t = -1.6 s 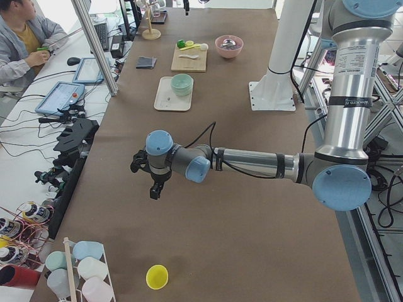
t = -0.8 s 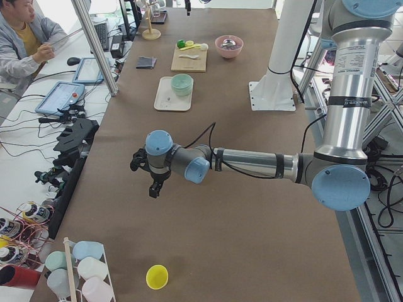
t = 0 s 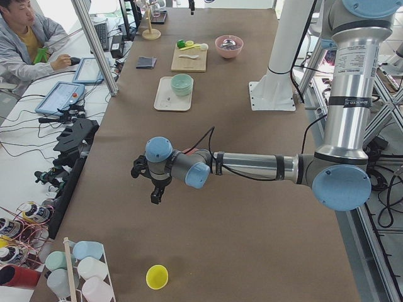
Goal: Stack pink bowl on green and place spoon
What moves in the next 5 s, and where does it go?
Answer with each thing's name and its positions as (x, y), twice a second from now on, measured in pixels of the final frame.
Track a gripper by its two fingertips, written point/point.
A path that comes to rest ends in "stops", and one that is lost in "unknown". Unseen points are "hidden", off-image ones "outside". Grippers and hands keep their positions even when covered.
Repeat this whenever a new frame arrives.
small pink bowl: (192, 158) (192, 158) (192, 158) (192, 158) (192, 158) (192, 158) (192, 158) (192, 158) (192, 158) (192, 158) (191, 146)
left gripper: (155, 203)/(159, 201) (156, 203)/(159, 201) (157, 204)/(160, 201) (157, 205)/(159, 202) (155, 207)/(158, 203) (154, 208)/(157, 204) (155, 210)/(158, 206) (161, 205)/(163, 202) (171, 195)/(173, 191) (181, 184)/(184, 180) (186, 165)/(189, 161)
right gripper: (192, 15)/(193, 14) (193, 15)/(193, 14) (193, 15)/(194, 13) (193, 14)/(194, 13) (193, 14)/(194, 13) (193, 14)/(193, 13) (192, 14)/(193, 13) (191, 16)/(192, 15) (190, 19)/(191, 17) (188, 22)/(189, 20) (187, 26)/(188, 24)

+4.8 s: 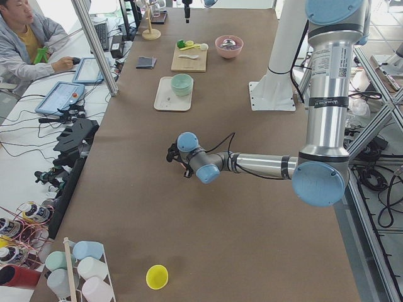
small pink bowl: (192, 158) (189, 128) (185, 98) (182, 74) (182, 77) (182, 79) (182, 82) (182, 82) hidden hidden hidden
left gripper: (187, 177)/(190, 174) (185, 145)/(188, 142) (183, 113)/(185, 110) (182, 87)/(183, 84) (181, 87)/(182, 84) (180, 87)/(181, 85) (179, 88)/(180, 85) (178, 89)/(179, 86) (173, 99)/(175, 96) (167, 112)/(170, 109) (161, 130)/(165, 127)
right gripper: (187, 23)/(188, 21) (187, 29)/(188, 27) (187, 35)/(188, 33) (187, 41)/(188, 39) (186, 44)/(187, 42) (185, 47)/(187, 45) (184, 50)/(186, 48) (182, 48)/(183, 46) (179, 53)/(180, 51) (177, 55)/(179, 53) (179, 45)/(180, 43)

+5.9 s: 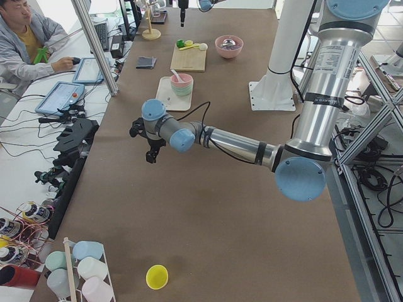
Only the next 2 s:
left gripper: (150, 163)/(154, 161) (151, 174)/(156, 172) (153, 185)/(157, 182) (154, 194)/(159, 191) (156, 195)/(160, 193)
right gripper: (182, 27)/(183, 25) (184, 23)/(185, 21) (186, 18)/(187, 17) (188, 14)/(189, 13) (188, 14)/(188, 13)

